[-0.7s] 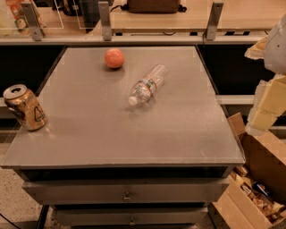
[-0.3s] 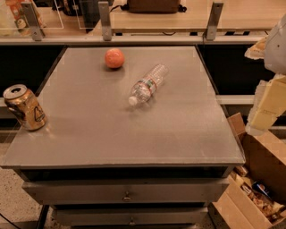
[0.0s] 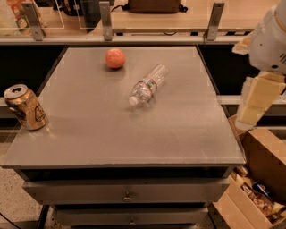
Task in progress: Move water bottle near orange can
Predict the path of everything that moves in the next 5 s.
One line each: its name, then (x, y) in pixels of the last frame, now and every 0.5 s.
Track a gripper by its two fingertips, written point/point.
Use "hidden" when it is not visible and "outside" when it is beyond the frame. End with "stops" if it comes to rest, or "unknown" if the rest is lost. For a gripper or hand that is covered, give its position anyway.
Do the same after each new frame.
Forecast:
robot gripper: (242, 128)/(233, 51) (220, 113)/(200, 41) (198, 100)/(168, 38) (192, 96)/(157, 37) (185, 93)/(145, 40) (178, 93)/(134, 47) (173, 96)/(128, 57) (165, 98)/(126, 66) (155, 96)/(127, 76) (149, 94)/(129, 82) (149, 95)/(129, 83)

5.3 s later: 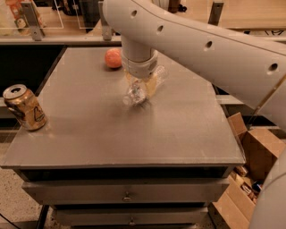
clear plastic water bottle: (145, 85) (132, 93) (105, 108) (82, 119) (74, 120) (67, 120) (60, 121) (57, 117) (51, 114) (48, 118) (50, 120)
robot gripper: (150, 95)/(130, 83) (138, 104)/(116, 91) (115, 119)/(88, 112) (95, 130)/(64, 127) (88, 130)/(57, 128) (81, 130)/(50, 129) (73, 132)/(43, 131) (70, 130)/(41, 127) (64, 125)/(33, 122) (68, 124)/(17, 116) (80, 122)/(3, 107)

